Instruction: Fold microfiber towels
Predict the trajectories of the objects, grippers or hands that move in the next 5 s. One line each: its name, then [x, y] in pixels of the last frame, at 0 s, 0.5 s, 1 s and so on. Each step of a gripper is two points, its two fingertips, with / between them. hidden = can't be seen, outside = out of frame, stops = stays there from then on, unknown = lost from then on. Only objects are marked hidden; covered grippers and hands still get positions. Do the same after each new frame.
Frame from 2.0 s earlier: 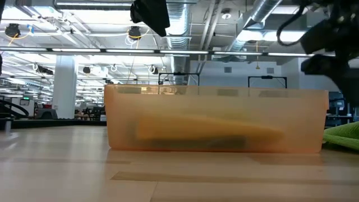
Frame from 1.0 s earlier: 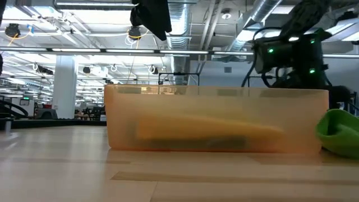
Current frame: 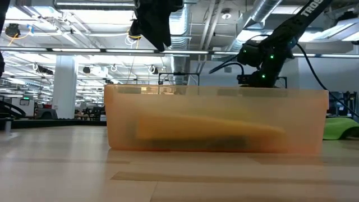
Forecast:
green microfiber towel: [303, 130] [303, 130] [303, 130] [303, 130] [303, 130] [303, 130] [303, 130] [296, 127] [272, 120] [240, 114] [227, 112]
robot's left gripper: [163, 51]/[168, 46] [187, 73]/[196, 67] [229, 108]/[237, 98] [227, 121]/[236, 113] [233, 130]/[242, 121] [233, 131]/[242, 123] [234, 128]/[236, 127] [235, 111]/[235, 111] [210, 81]/[210, 81] [198, 68]/[198, 68] [197, 66]/[197, 66]
robot's right gripper: [247, 117]/[255, 115] [242, 78]/[247, 79] [244, 38]/[249, 42] [246, 37]/[251, 43] [245, 38]/[250, 44] [258, 29]/[255, 41] [264, 26]/[258, 40] [268, 33]/[263, 45] [260, 54]/[256, 61] [239, 83]/[237, 86] [212, 94]/[210, 94]

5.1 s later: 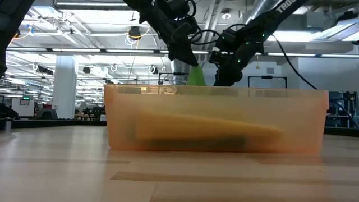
green microfiber towel: [225, 112] [224, 112] [214, 104] [200, 98] [194, 95] [191, 85] [177, 93] [163, 101] [157, 104] [157, 102] [160, 98]
robot's left gripper: [197, 65]/[197, 65] [195, 67]/[195, 67] [190, 54]/[190, 54] [182, 43]/[182, 43] [184, 36]/[184, 36] [185, 14]/[185, 14] [178, 14]/[178, 14] [159, 41]/[159, 41] [140, 57]/[140, 57] [149, 46]/[149, 46] [153, 44]/[153, 44]
robot's right gripper: [211, 95]/[210, 95] [207, 88]/[206, 88] [219, 100]/[217, 102] [233, 107]/[230, 109] [215, 101]/[215, 100] [215, 110]/[214, 108] [205, 107]/[204, 106] [188, 77]/[187, 77] [184, 76]/[183, 75] [170, 63]/[169, 61] [161, 51]/[159, 50]

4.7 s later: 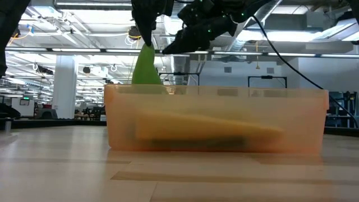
green microfiber towel: [158, 102] [162, 95] [166, 88] [165, 81] [164, 78] [163, 67] [156, 56] [149, 49] [140, 42] [143, 40] [147, 34]
robot's left gripper: [149, 46]/[149, 46] [157, 42]/[157, 42] [167, 23]/[167, 23] [170, 6]/[170, 6] [169, 1]/[169, 1] outside outside outside outside outside outside
robot's right gripper: [166, 53]/[163, 53] [161, 51]/[159, 50] [161, 50]/[159, 49] [161, 50]/[159, 50] [162, 51]/[159, 50] [162, 51]/[159, 50] [162, 51]/[159, 50] [163, 53]/[160, 53] [162, 51]/[159, 51] stops

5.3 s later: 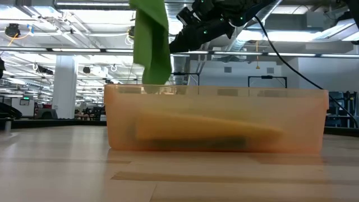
green microfiber towel: [151, 27] [144, 33] [137, 37] [135, 35] [132, 33] [131, 32] [132, 34] [130, 36] [129, 38] [131, 38] [141, 35]
robot's right gripper: [162, 52]/[161, 52] [160, 49]/[159, 49] [155, 42]/[153, 41] [156, 40]/[155, 42] [154, 31]/[152, 34] [152, 29]/[150, 31] [151, 26]/[149, 29] [151, 25]/[149, 28] [151, 22]/[148, 25] [150, 20]/[147, 23] [148, 20]/[148, 20]

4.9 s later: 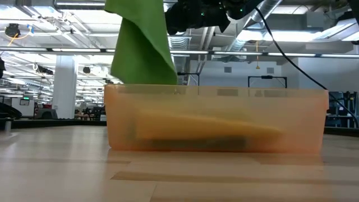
green microfiber towel: [141, 33] [140, 43] [148, 57] [165, 72] [176, 81] [180, 90] [185, 99] [187, 102] [185, 110] [184, 116] hidden
robot's left gripper: outside outside outside [133, 18]/[133, 18] [143, 42]/[143, 42] [137, 52]/[137, 52] [131, 59]/[131, 59] [120, 67]/[120, 67] [122, 80]/[122, 80] [119, 94]/[119, 94] [117, 112]/[117, 112]
robot's right gripper: [149, 20]/[148, 21] [156, 34]/[156, 34] [182, 40]/[182, 40] [206, 46]/[206, 46] [212, 48]/[212, 48] [217, 53]/[217, 53] [237, 61]/[237, 61] [244, 66]/[244, 66] [260, 88]/[260, 88] [237, 99]/[237, 99] [226, 108]/[226, 108]

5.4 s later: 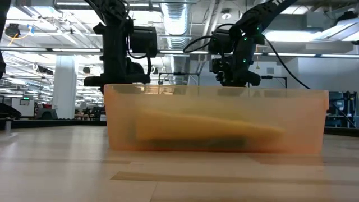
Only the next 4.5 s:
robot's left gripper: [117, 115]/[117, 115] [117, 113]/[124, 113] [131, 88]/[138, 87] [132, 75]/[138, 73] [132, 75]/[138, 73] [132, 75]/[139, 73] [132, 75]/[138, 73] [132, 75]/[138, 73] [131, 75]/[137, 73] [120, 89]/[125, 87]
robot's right gripper: [226, 107]/[225, 106] [229, 107]/[224, 106] [223, 100]/[215, 101] [214, 106]/[208, 105] [219, 125]/[213, 122] [226, 115]/[224, 113] [232, 114]/[231, 113] [224, 110]/[223, 109] [223, 111]/[222, 108] [221, 91]/[220, 90]

